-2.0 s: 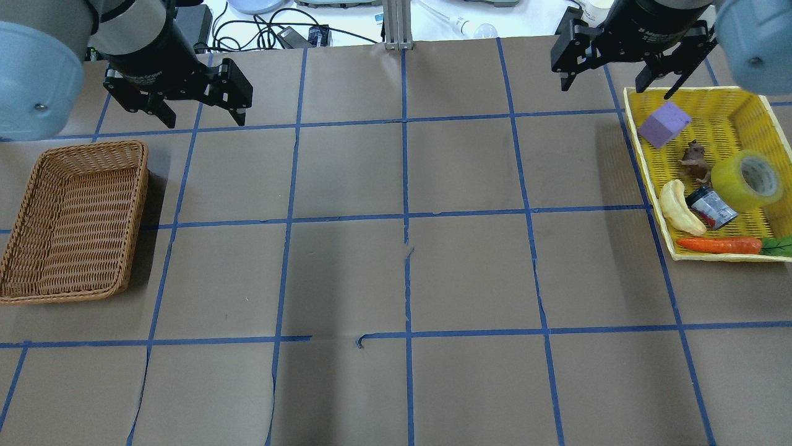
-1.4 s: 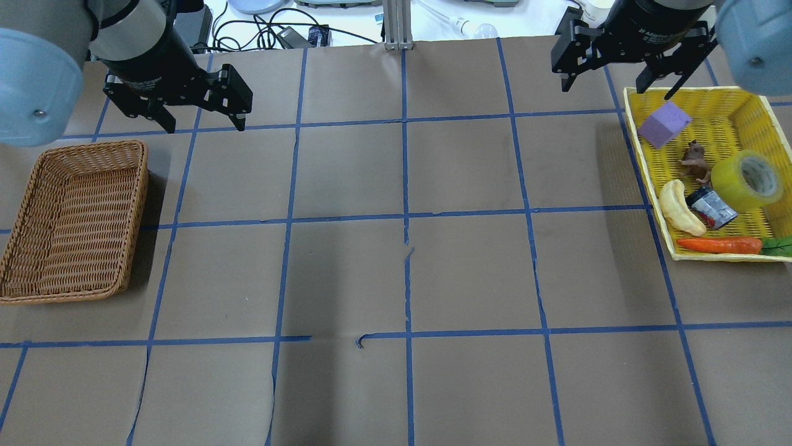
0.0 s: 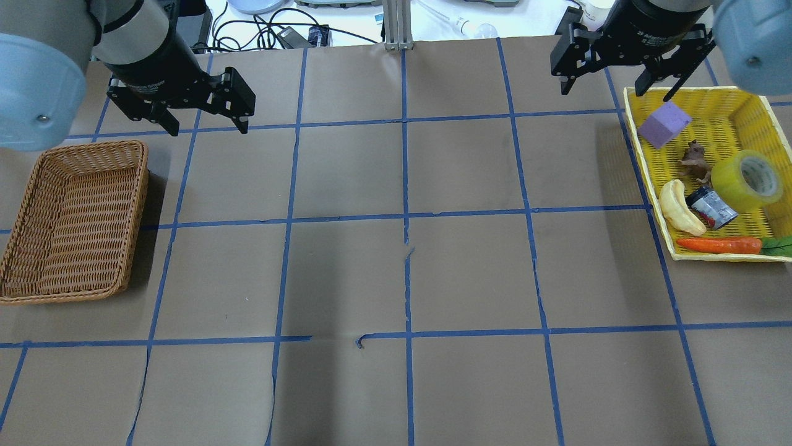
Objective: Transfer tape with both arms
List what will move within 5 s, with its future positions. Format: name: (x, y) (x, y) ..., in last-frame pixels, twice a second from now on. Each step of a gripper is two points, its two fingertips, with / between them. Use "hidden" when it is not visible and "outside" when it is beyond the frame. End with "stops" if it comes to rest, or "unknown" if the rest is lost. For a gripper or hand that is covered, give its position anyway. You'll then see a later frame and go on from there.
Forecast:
yellow tape roll: (746, 181) (746, 181) (746, 181) (746, 181) (746, 181) (746, 181) (746, 181) (746, 181) (746, 181) (746, 177) (754, 149)
robot's right gripper: (566, 90)/(634, 91) (566, 94)/(635, 95) (566, 94)/(634, 95) (567, 94)/(636, 95) (614, 97)/(678, 85) (718, 133)/(765, 111) (762, 168)/(788, 137) (770, 169)/(784, 134) (746, 175)/(757, 146) (747, 165)/(752, 152) (759, 131)/(763, 121)

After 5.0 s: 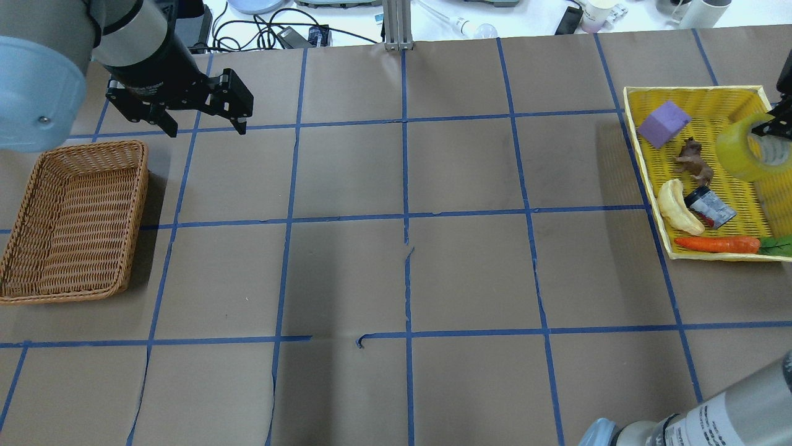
yellow tape roll: (755, 147) (661, 96) (543, 88) (458, 114) (432, 170) (408, 222) (406, 247) stops
robot's left gripper: (178, 132)/(241, 128) (177, 132)/(240, 129) (175, 132)/(239, 128) (174, 131)/(237, 128) (173, 130)/(236, 128) (171, 131)/(234, 128) (171, 131)/(233, 127) (171, 130)/(234, 127) (173, 130)/(236, 127) (215, 137)/(274, 133) (320, 176)/(369, 172)
robot's right gripper: (758, 128)/(762, 118) (677, 78)/(682, 69) (552, 73)/(559, 67) (465, 105)/(474, 102) (451, 165)/(461, 162) (428, 216)/(438, 213) (425, 241)/(435, 239) (414, 216)/(448, 207) (456, 131)/(510, 123) (531, 87)/(596, 82) (534, 94)/(598, 89)

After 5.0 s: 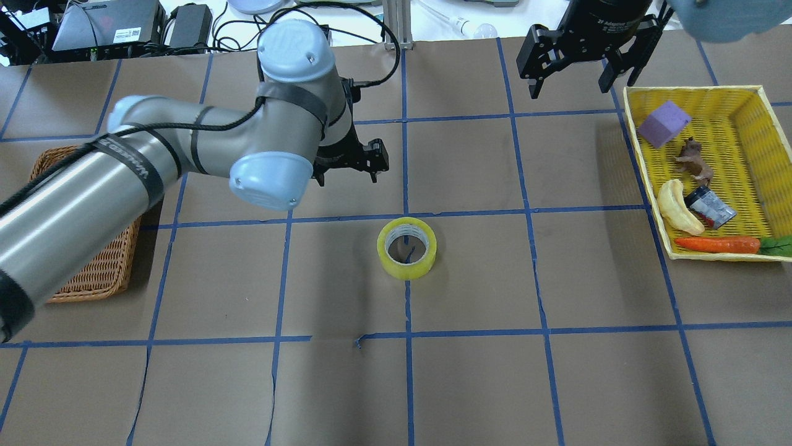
yellow tape roll: (407, 248) (407, 248) (407, 244) (392, 227) (325, 185) (213, 164) (139, 176) (87, 200) (70, 217) (79, 221) (79, 221)
robot's left gripper: (322, 178)/(370, 174) (365, 232)/(408, 231) (374, 239)/(409, 241) (371, 226)/(381, 226) (307, 188)/(317, 187) (190, 156)/(201, 156) (70, 176)/(80, 177) (30, 202)/(40, 204) (36, 207)/(46, 208) (21, 195)/(57, 198) (14, 153)/(62, 155)

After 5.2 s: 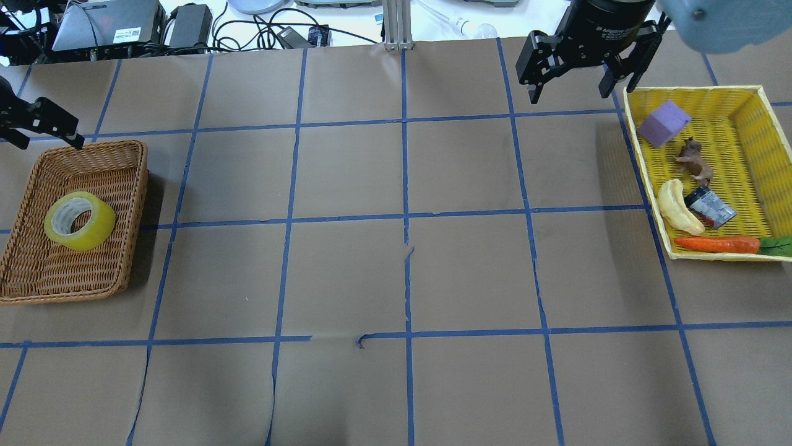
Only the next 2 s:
robot's left gripper: (27, 145)/(78, 144) (126, 136)/(186, 131) (214, 155)/(278, 143) (216, 159)/(279, 146) (208, 156)/(272, 145)

